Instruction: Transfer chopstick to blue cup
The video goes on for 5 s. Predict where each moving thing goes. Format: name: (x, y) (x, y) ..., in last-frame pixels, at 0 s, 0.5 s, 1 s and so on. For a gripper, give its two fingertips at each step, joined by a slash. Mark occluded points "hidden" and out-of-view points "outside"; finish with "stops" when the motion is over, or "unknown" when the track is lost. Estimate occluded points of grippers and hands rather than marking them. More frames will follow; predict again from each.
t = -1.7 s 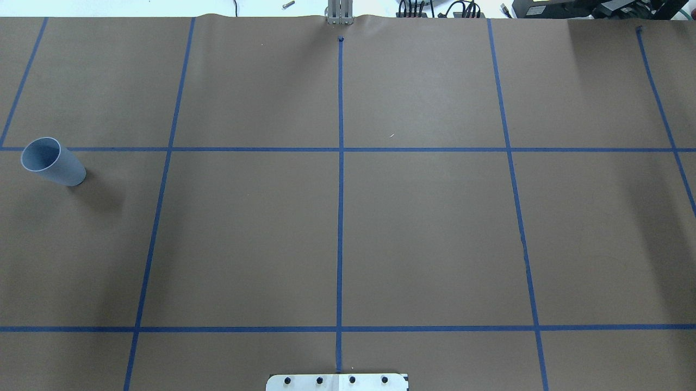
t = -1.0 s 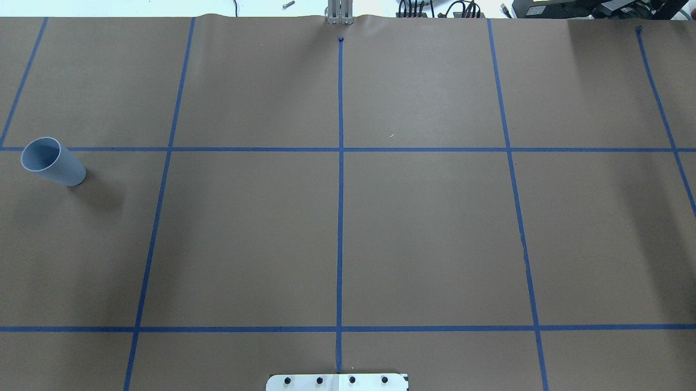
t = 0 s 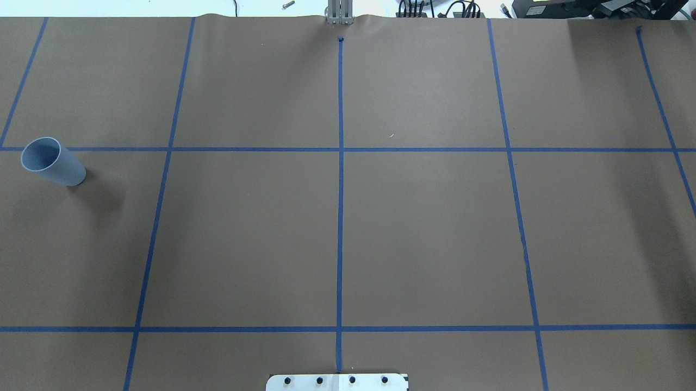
blue cup: (53, 162) (53, 162) (53, 162) (53, 162) (64, 159) (111, 154) (218, 162) (303, 194) (342, 225) stops
left gripper: outside outside (28, 145)/(5, 145) (45, 158)/(28, 159) (57, 155)/(49, 157) (103, 148)/(94, 150) (211, 156)/(201, 159) (299, 190)/(288, 192) (338, 224)/(327, 224) (343, 215)/(323, 215) (282, 174)/(259, 173)

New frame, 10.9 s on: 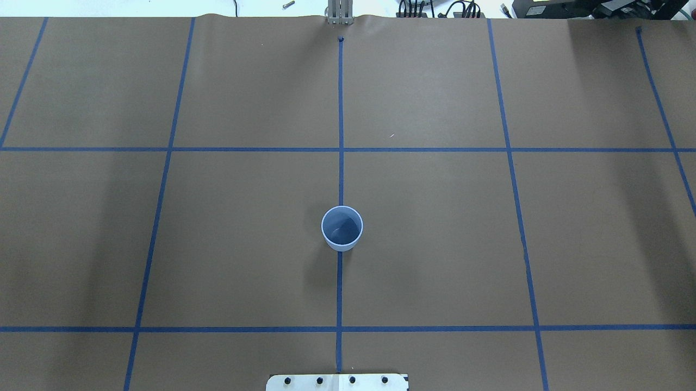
pink chopstick: hidden hidden (554, 97) hidden hidden hidden hidden hidden hidden (322, 209) (322, 209)
right gripper: outside outside (549, 70)/(555, 60) (466, 108)/(472, 99) (382, 145)/(389, 139) (319, 178)/(327, 172) (320, 194)/(331, 187) (308, 205)/(339, 186) (384, 146)/(417, 126) (461, 86)/(495, 65) outside

